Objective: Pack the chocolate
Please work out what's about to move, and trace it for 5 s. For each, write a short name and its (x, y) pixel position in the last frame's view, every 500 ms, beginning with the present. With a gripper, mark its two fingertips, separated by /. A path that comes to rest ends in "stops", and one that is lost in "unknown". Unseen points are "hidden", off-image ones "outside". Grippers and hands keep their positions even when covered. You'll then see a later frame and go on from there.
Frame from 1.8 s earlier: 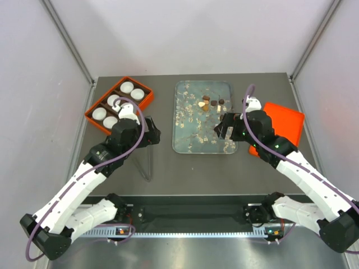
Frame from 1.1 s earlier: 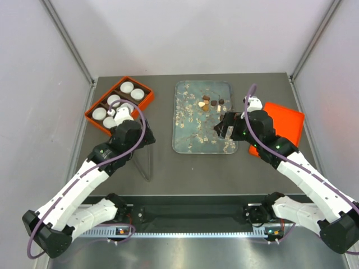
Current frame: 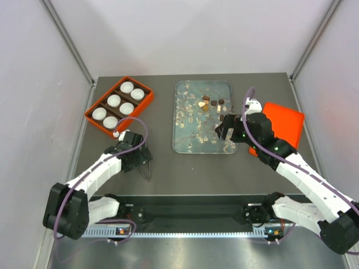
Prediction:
metal tongs: (143, 159) (147, 155) (150, 152) (150, 152) (147, 134) (144, 129) (169, 119) (200, 121) (211, 127) (213, 130) (206, 123)
robot's left gripper: (133, 167)/(149, 159) (142, 160)/(157, 155) (140, 155)/(158, 151) (141, 153)/(158, 149) (142, 141)/(155, 139) (139, 137)/(151, 135) (157, 123)/(167, 123) (198, 122)/(207, 125) (207, 126)/(217, 129) (209, 130)/(217, 133) (206, 127)/(211, 129)
robot's right gripper: (217, 129)/(235, 129) (217, 130)/(236, 130) (218, 134)/(236, 132) (218, 132)/(236, 129) (218, 133)/(236, 130) (218, 132)/(236, 130) (219, 133)/(237, 131) (235, 125)/(255, 127) (240, 126)/(261, 128) stops

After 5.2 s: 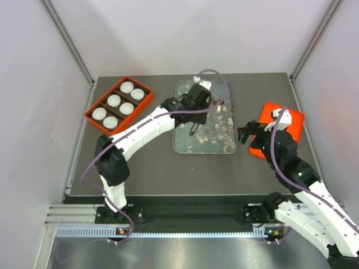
metal tongs: (202, 118) (130, 87) (129, 89) (129, 90) (129, 91) (129, 89) (161, 98) (192, 113) (207, 121) (210, 122) (209, 117)
white rectangular chocolate: (219, 109) (219, 109) (219, 109) (219, 109) (219, 109) (219, 109) (219, 109) (219, 109) (219, 109) hidden (220, 99)
robot's left gripper: (198, 117)/(204, 119) (131, 92)/(136, 91) (127, 93)/(132, 91) (125, 94)/(130, 93) (124, 94)/(130, 93) (124, 93)/(131, 92) (153, 92)/(161, 92) (189, 116)/(196, 118) (205, 123)/(212, 126) stops

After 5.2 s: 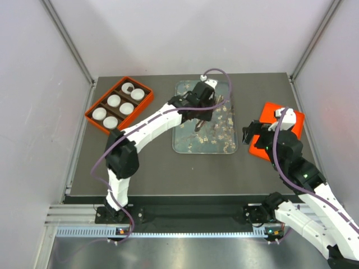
metal tongs: (209, 114) (184, 109) (159, 103) (136, 99) (137, 99) (138, 99) (138, 98) (145, 97) (170, 99) (192, 114) (196, 120)
white rectangular chocolate: (220, 99) hidden hidden hidden hidden hidden hidden hidden hidden (138, 95) (138, 95)
robot's left gripper: (206, 115)/(210, 116) (176, 105)/(181, 106) (132, 102)/(137, 101) (135, 104)/(140, 103) (135, 103)/(140, 103) (135, 104)/(140, 103) (135, 104)/(141, 103) (137, 98)/(144, 97) (174, 101)/(182, 102) (188, 115)/(195, 116) (192, 124)/(199, 126)

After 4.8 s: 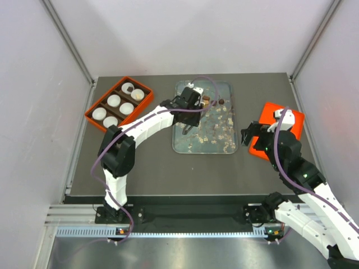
metal tongs: (195, 118) (196, 123) (197, 124) (183, 116) (167, 108) (131, 100) (120, 104) (116, 105) stops
robot's left gripper: (191, 121)/(198, 123) (192, 125)/(199, 127) (194, 124)/(200, 126) (191, 125)/(197, 126) (177, 117)/(182, 117) (123, 102)/(128, 100) (115, 108)/(120, 106) (115, 109)/(120, 107) (115, 109)/(120, 107) stops

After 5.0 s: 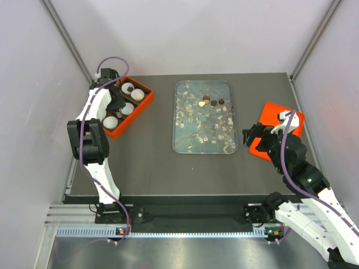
metal tongs: (116, 105) (115, 98) (180, 106) (190, 113) (191, 115) (187, 110) (160, 100) (127, 104) (122, 110) (125, 112) (126, 113)
cream heart-shaped chocolate: (201, 104) (201, 104) (201, 104) (201, 104) (201, 104) (198, 99) (171, 86) hidden hidden hidden hidden
robot's left gripper: (114, 111)/(121, 109) (116, 103)/(124, 100) (176, 106)/(184, 107) (185, 114)/(193, 117) (186, 115)/(193, 118) (184, 114)/(189, 115) (158, 101)/(164, 101) (125, 109)/(132, 107) (122, 117)/(128, 115) (123, 118)/(130, 117) (125, 120)/(131, 118)

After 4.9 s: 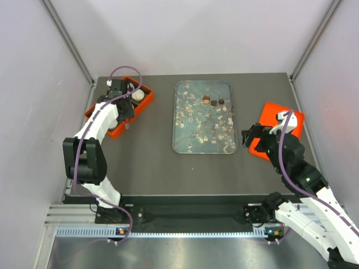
metal tongs: (126, 113) (127, 113) (126, 110) (152, 102) (186, 111) (204, 117) (204, 117) (205, 118) (187, 106) (135, 103) (106, 111)
dark square chocolate: (214, 103) (214, 103) (214, 103) (214, 103) (214, 103) (214, 103) (214, 103) (214, 103) (194, 89) hidden hidden
robot's left gripper: (124, 119)/(130, 117) (124, 119)/(131, 117) (123, 116)/(131, 114) (148, 101)/(157, 101) (188, 110)/(196, 112) (199, 119)/(206, 121) (201, 117)/(208, 119) (201, 117)/(207, 119) (186, 109)/(192, 110) (133, 102)/(140, 100) (101, 119)/(107, 115)

